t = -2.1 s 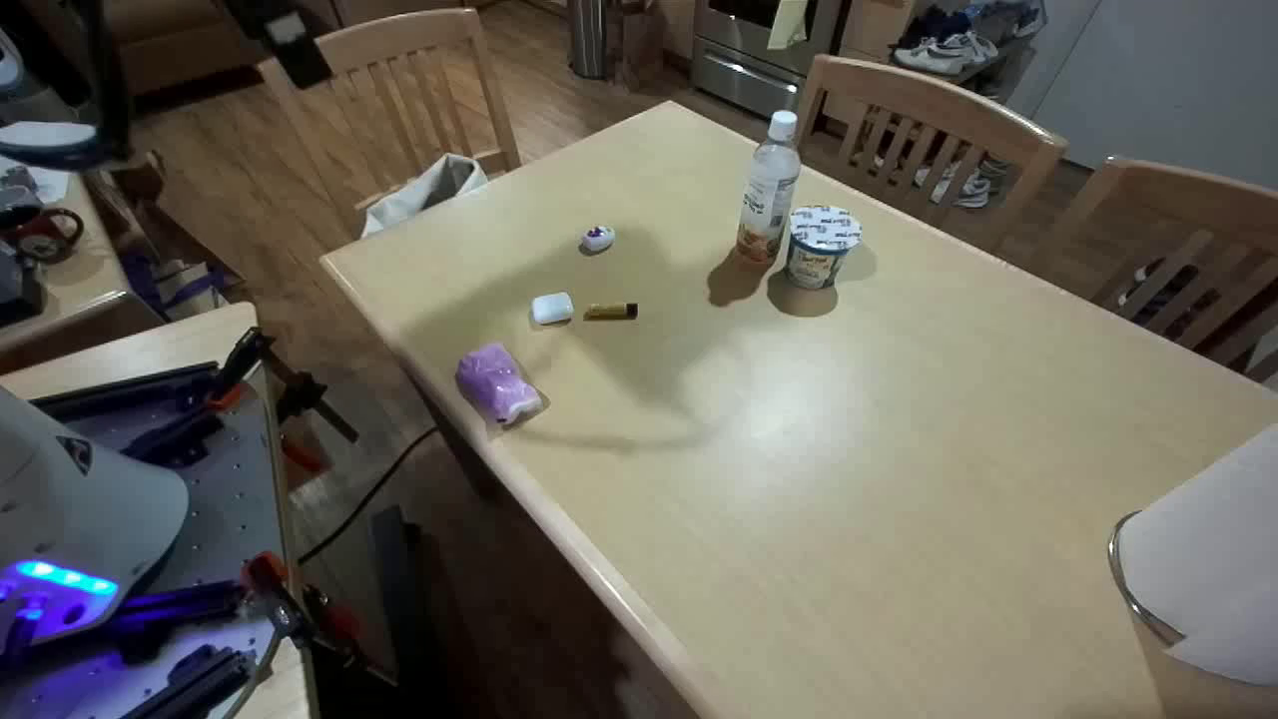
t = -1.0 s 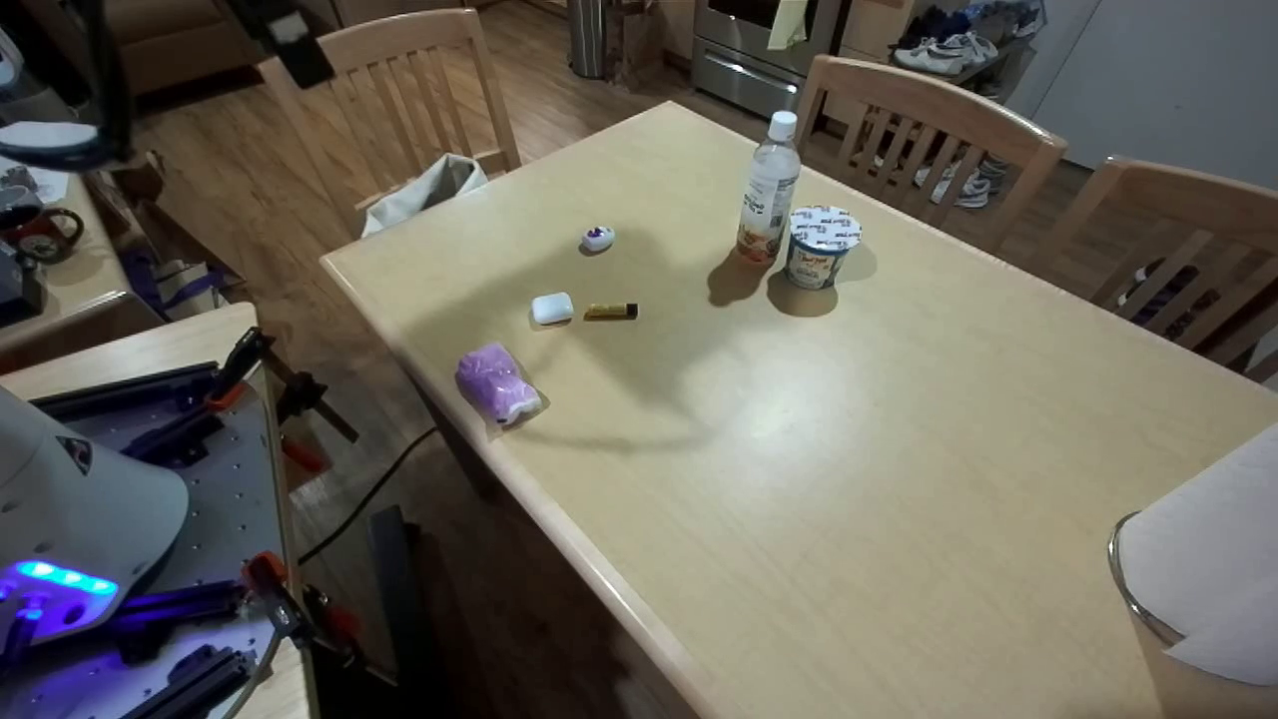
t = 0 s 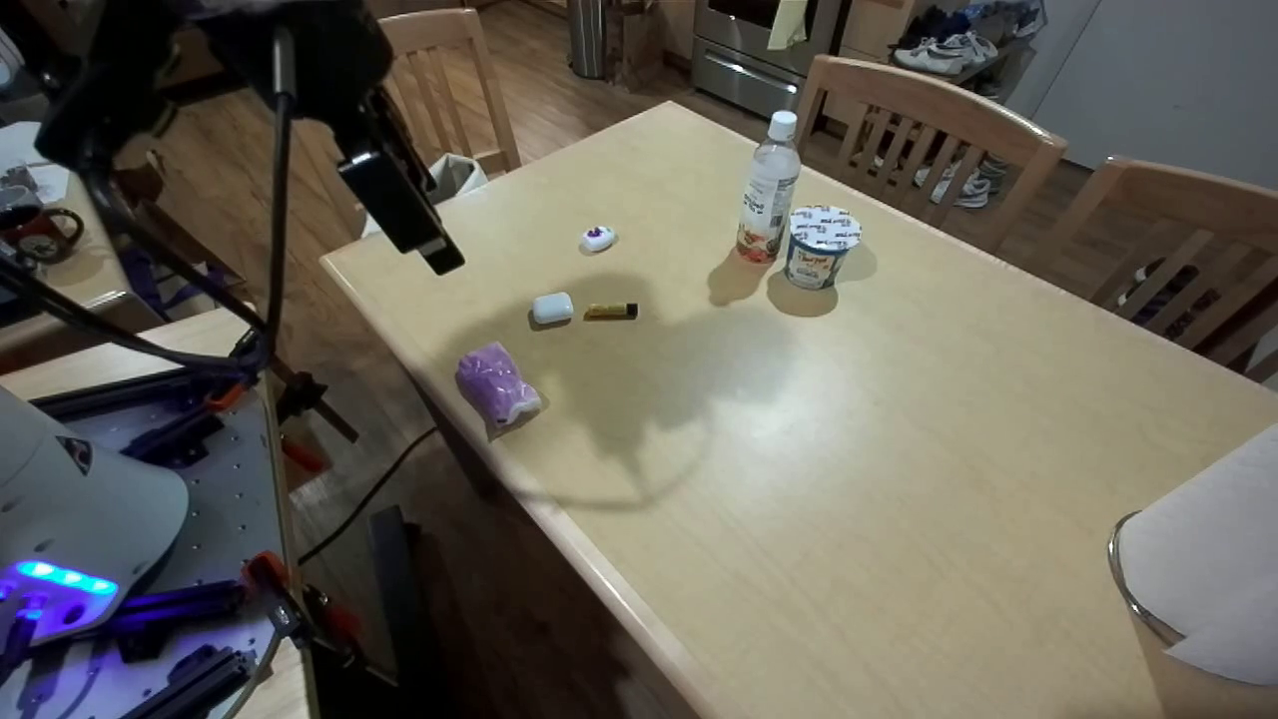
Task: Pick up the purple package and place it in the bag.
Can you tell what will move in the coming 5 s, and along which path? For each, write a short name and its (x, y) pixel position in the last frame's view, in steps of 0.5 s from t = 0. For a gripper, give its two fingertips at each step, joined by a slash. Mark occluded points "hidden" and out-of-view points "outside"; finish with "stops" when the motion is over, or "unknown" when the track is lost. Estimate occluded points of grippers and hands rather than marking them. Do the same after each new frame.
purple package: (497, 385) (497, 385) (497, 385) (497, 385) (497, 385) (497, 385) (497, 385) (497, 386) (497, 390) (487, 362) (473, 323)
gripper: (450, 265)/(428, 196) (489, 292)/(499, 223) (494, 317)/(509, 249) (492, 362)/(522, 297) (499, 368)/(539, 304) (481, 411)/(524, 355) (481, 415)/(527, 360) (462, 409)/(513, 362) (474, 406)/(503, 380) (493, 376)/(498, 370) (468, 309)/(469, 304)

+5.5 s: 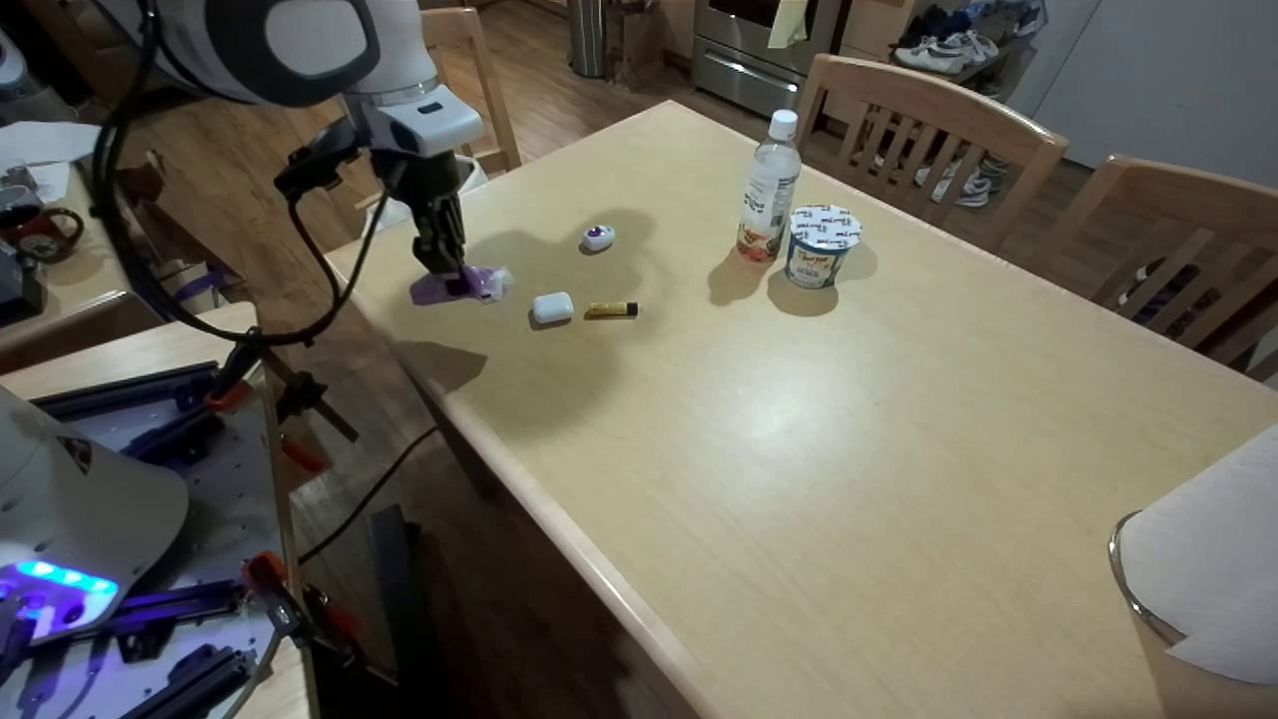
purple package: (459, 286) (478, 256) (490, 235) (484, 227) (476, 212) (470, 191) (464, 188) (464, 182) (449, 174) (434, 165) (432, 173)
gripper: (461, 293)/(462, 288) (483, 258)/(481, 255) (495, 248)/(492, 245) (485, 230)/(481, 228) (483, 216)/(478, 215) (470, 195)/(465, 194) (468, 194)/(463, 193) (470, 187)/(465, 186) (459, 180)/(454, 180) (436, 168)/(430, 168) (435, 179)/(431, 179)

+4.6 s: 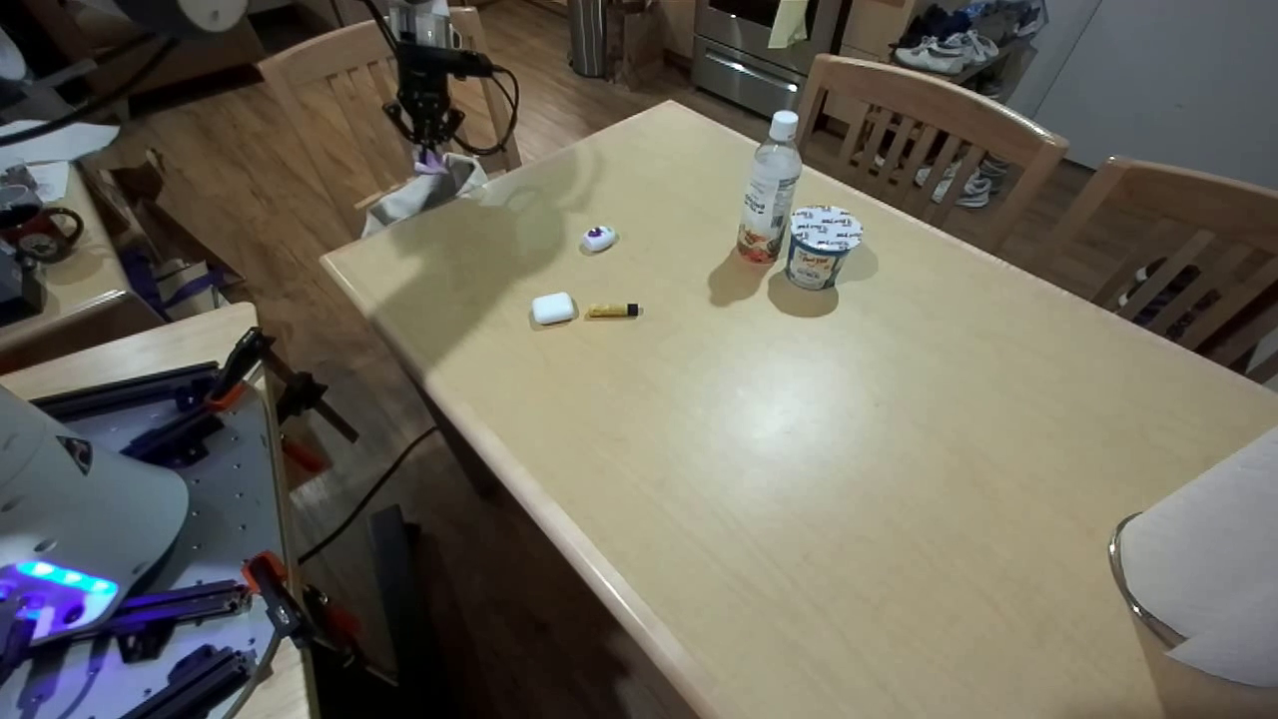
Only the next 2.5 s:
purple package: (431, 164) (432, 176) (433, 188) (433, 196) hidden hidden
gripper: (432, 166)/(426, 167) (438, 184)/(433, 185) (442, 197)/(439, 198) (452, 194)/(439, 198) (466, 177)/(434, 182) (476, 150)/(431, 154)

